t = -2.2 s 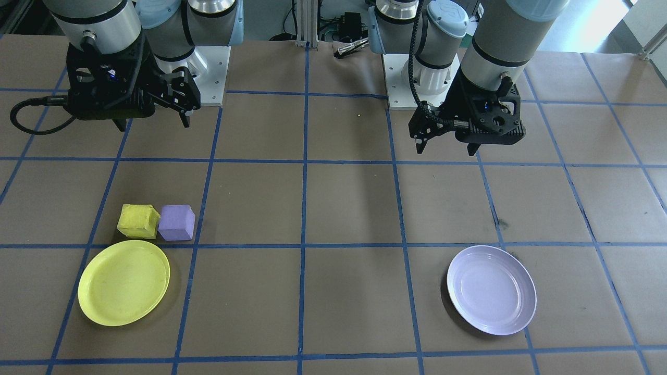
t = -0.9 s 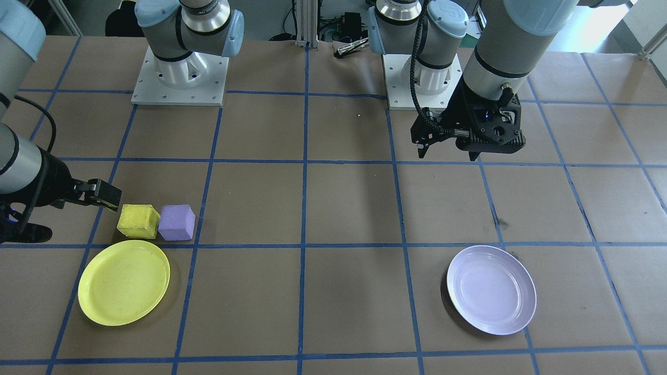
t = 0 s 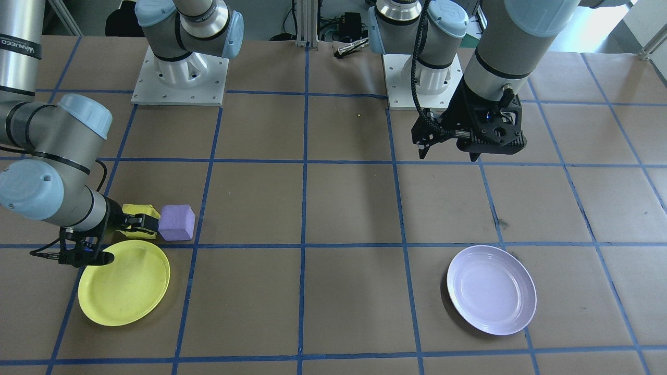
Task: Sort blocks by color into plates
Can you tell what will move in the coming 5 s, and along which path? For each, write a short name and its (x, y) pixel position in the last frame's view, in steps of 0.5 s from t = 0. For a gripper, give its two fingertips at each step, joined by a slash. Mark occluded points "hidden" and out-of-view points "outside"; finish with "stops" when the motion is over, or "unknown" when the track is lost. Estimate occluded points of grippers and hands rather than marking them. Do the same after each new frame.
yellow block: (139, 221) (127, 227) (115, 234) (108, 244) (112, 261) (115, 278) (117, 284) stops
purple block: (177, 222) (177, 222) (177, 222) (177, 222) (177, 222) (177, 222) (177, 222) (177, 222) (179, 223) (182, 225) (225, 220)
left gripper: (156, 226)/(150, 213) (141, 233)/(136, 219) (126, 240)/(122, 226) (117, 249)/(114, 235) (121, 261)/(118, 248) (126, 273)/(122, 262) (154, 258)/(146, 246) (198, 225)/(184, 214) (191, 227)/(192, 215) (178, 234)/(197, 220) (215, 228)/(241, 217)

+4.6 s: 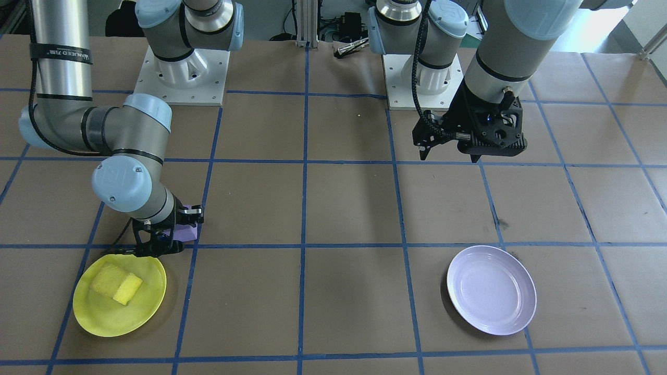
purple block: (182, 225) (243, 217) (304, 210) (339, 209) (351, 215) stops
left gripper: (174, 235)/(198, 222) (232, 225)/(259, 215) (291, 215)/(321, 208) (324, 213)/(356, 208) (336, 218)/(371, 214) (276, 209)/(311, 207) (208, 195)/(244, 196) (180, 173)/(225, 175) (152, 151)/(205, 154) (129, 132)/(189, 136) (126, 126)/(187, 131)
right gripper: (422, 159)/(474, 162) (422, 159)/(474, 162) (422, 159)/(474, 162) (422, 159)/(474, 162) (422, 159)/(474, 162) (419, 160)/(470, 160) (413, 162)/(461, 160) (388, 169)/(431, 169) (363, 175)/(401, 178) (343, 183)/(376, 188) (341, 200)/(371, 199)

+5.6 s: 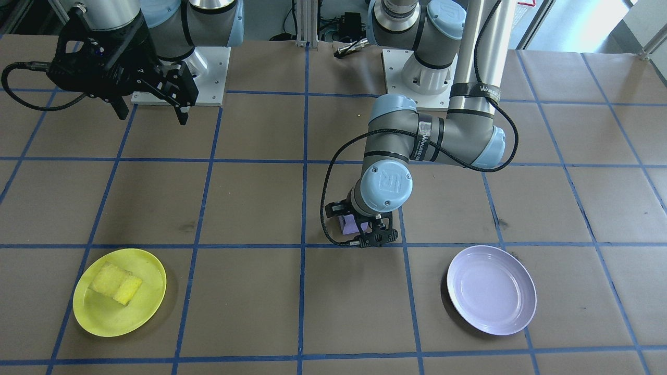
purple block: (353, 216) (352, 214) (368, 212) (428, 207) (457, 225) (479, 248) (501, 270) (501, 278) (498, 283) stops
right gripper: (339, 221)/(365, 214) (336, 220)/(359, 209) (350, 217)/(371, 204) (408, 212)/(424, 198) (438, 230)/(452, 216) (462, 252)/(475, 238) (486, 274)/(498, 261) (478, 259)/(500, 250) (467, 240)/(500, 234) (454, 217)/(498, 215) (434, 178)/(484, 179)

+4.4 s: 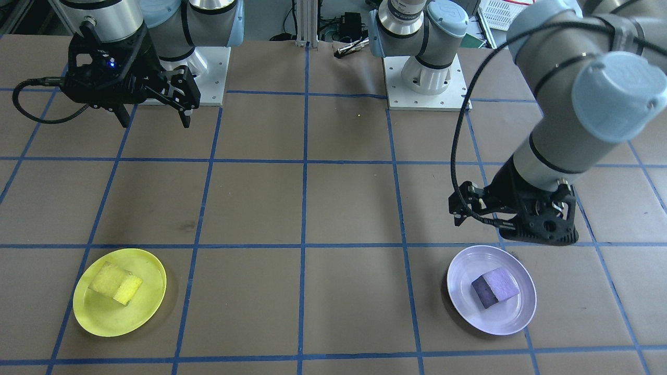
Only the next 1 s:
right gripper: (457, 224)/(500, 222) (438, 186)/(487, 186) (418, 147)/(473, 149)

